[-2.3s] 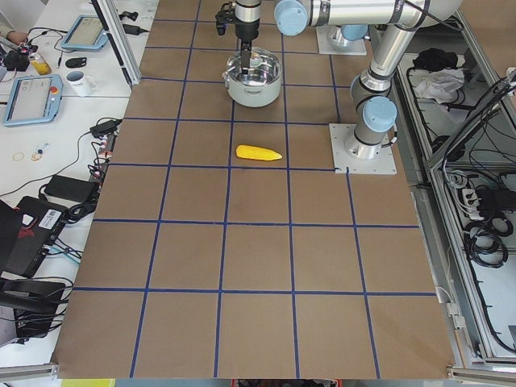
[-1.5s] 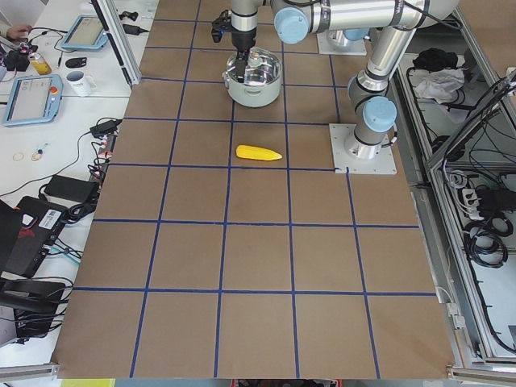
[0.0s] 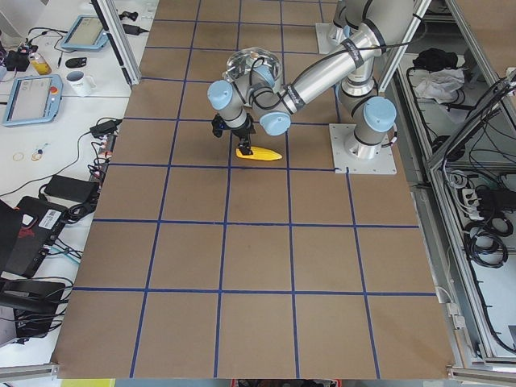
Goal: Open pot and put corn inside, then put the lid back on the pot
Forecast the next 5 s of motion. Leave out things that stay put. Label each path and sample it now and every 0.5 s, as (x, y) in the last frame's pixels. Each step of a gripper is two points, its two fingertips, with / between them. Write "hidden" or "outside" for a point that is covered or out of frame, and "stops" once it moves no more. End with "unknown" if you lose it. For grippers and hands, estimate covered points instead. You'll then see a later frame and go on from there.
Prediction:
yellow corn cob: (258, 153) (258, 153) (258, 153) (259, 153) (259, 152) (258, 141) (256, 128) (255, 124) (254, 120) (252, 116) (252, 114)
robot's left gripper: (250, 153)/(252, 133) (259, 156)/(260, 137) (257, 160)/(259, 141) (257, 160)/(259, 144) (258, 157)/(259, 149) (261, 151)/(261, 142) (256, 132)/(256, 124) (255, 122)/(254, 116) stops

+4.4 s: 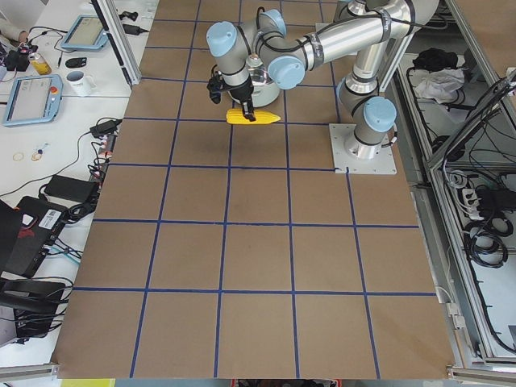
yellow corn cob: (252, 117) (252, 115) (253, 112) (253, 109) (254, 106) (254, 106) (253, 106) (251, 104) (248, 101) (249, 92) (252, 77)
robot's left gripper: (253, 121)/(253, 114) (253, 119)/(252, 113) (254, 117)/(253, 110) (255, 113)/(254, 107) (255, 110)/(254, 104) (255, 110)/(254, 104) (254, 110)/(253, 104) (250, 109)/(250, 103) (249, 106)/(248, 100) (250, 93)/(250, 88) (254, 73)/(254, 67)
robot's right gripper: outside outside outside outside outside (252, 43)/(256, 31) (252, 62)/(256, 49) (252, 63)/(256, 52) (253, 62)/(255, 55) (250, 50)/(253, 43) (254, 11)/(256, 5)

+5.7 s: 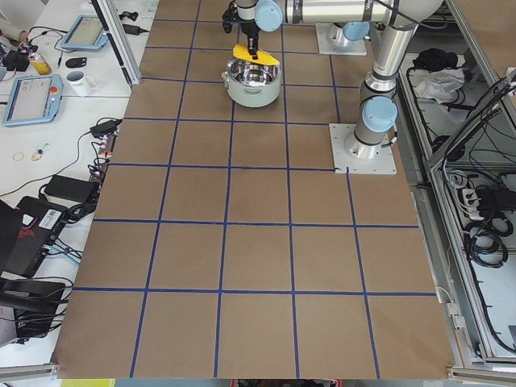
yellow corn cob: (256, 56) (251, 60) (251, 66) (251, 73) (252, 79) stops
robot's left gripper: (253, 59)/(253, 54) (249, 64)/(250, 58) (253, 68)/(254, 63) (254, 71)/(255, 65) (252, 73)/(255, 58) (243, 70)/(246, 56) (231, 77)/(235, 61) (229, 81)/(233, 63) (234, 72)/(237, 56) (238, 65)/(241, 50) (238, 66)/(241, 51)
robot's right gripper: outside outside outside outside outside outside outside outside (246, 39)/(248, 33) (253, 59)/(256, 52) (254, 59)/(256, 52)

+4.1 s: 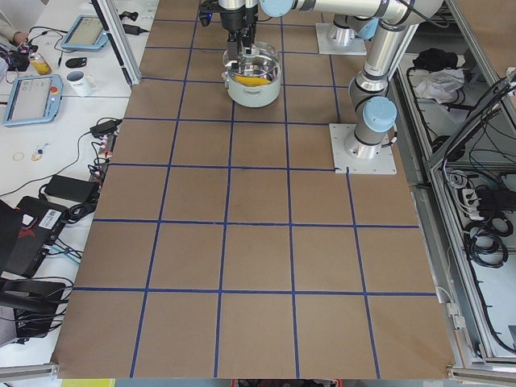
robot's right gripper: (248, 49)/(251, 43) (253, 60)/(256, 53) (254, 59)/(257, 52) (255, 61)/(258, 54) (254, 61)/(256, 54) (253, 61)/(256, 54) (253, 61)/(256, 54) (253, 62)/(255, 55) (252, 62)/(254, 55) (251, 62)/(255, 51) (248, 49)/(253, 36)

